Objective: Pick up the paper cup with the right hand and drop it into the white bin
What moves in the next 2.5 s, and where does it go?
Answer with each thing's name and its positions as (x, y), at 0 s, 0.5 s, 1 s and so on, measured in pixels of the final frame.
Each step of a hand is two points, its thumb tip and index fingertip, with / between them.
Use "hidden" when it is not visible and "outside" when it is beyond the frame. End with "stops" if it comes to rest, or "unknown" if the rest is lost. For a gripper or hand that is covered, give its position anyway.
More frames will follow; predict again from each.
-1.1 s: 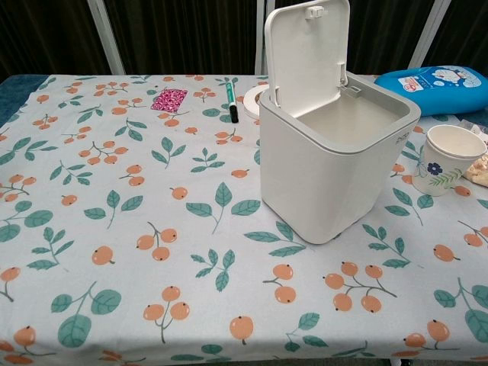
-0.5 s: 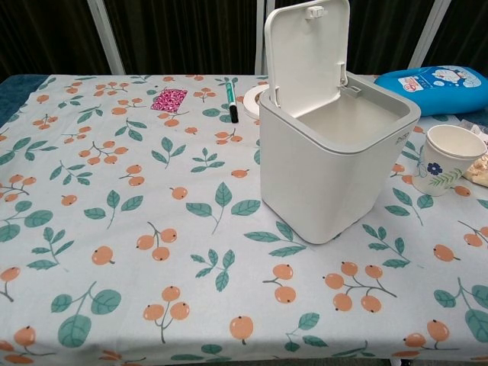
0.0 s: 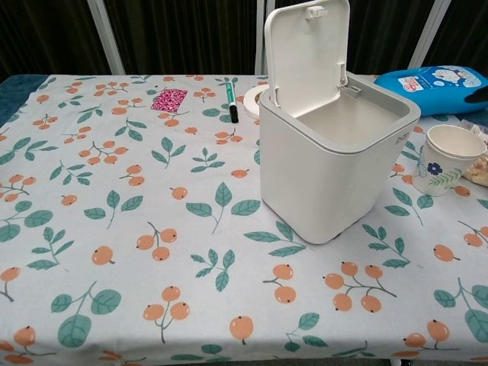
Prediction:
floral paper cup: (448, 160) (447, 161) (457, 130) (464, 78) (425, 45) (377, 65)
right robot hand: (486, 181)/(465, 99) (458, 181)/(423, 119) (467, 145)/(438, 99) (481, 91)/(456, 53) (439, 59)/(410, 16) (388, 95)/(349, 30)

